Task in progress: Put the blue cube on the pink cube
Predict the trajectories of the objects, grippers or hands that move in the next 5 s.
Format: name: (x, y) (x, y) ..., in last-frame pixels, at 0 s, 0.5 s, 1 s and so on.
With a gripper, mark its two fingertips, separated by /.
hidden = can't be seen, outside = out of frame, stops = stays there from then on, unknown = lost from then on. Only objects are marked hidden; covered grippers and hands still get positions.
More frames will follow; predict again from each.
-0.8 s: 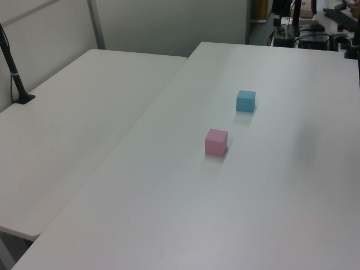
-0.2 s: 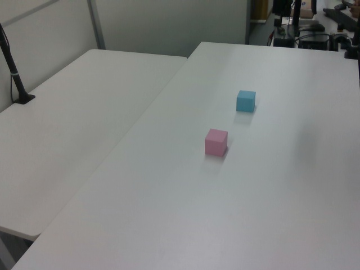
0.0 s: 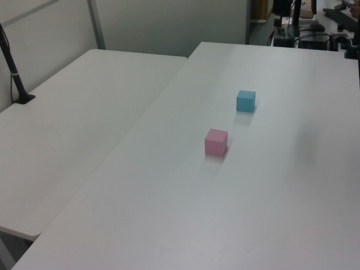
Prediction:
blue cube: (246, 101) (246, 101) (246, 101) (246, 101) (246, 101) (246, 101) (246, 101) (244, 104) (241, 97) (234, 102) (226, 115)
robot gripper: (277, 26)/(286, 16) (279, 27)/(287, 17) (281, 28)/(288, 18) (282, 32)/(287, 22) (265, 60)/(271, 49) (252, 83)/(259, 71) (242, 98)/(251, 86) (238, 106)/(247, 94) (236, 99)/(243, 88) (229, 103)/(236, 92) (219, 116)/(228, 104)

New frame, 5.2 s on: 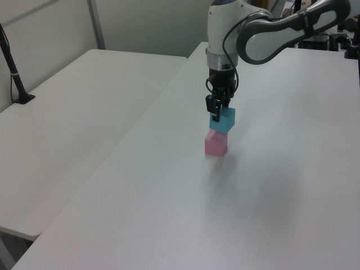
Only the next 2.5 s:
blue cube: (222, 120) (219, 122) (218, 127) stops
robot gripper: (215, 120)/(225, 109) (212, 124)/(222, 111) (210, 126)/(224, 111) (209, 93)/(226, 81) (244, 45)/(263, 35) (262, 31)/(278, 22)

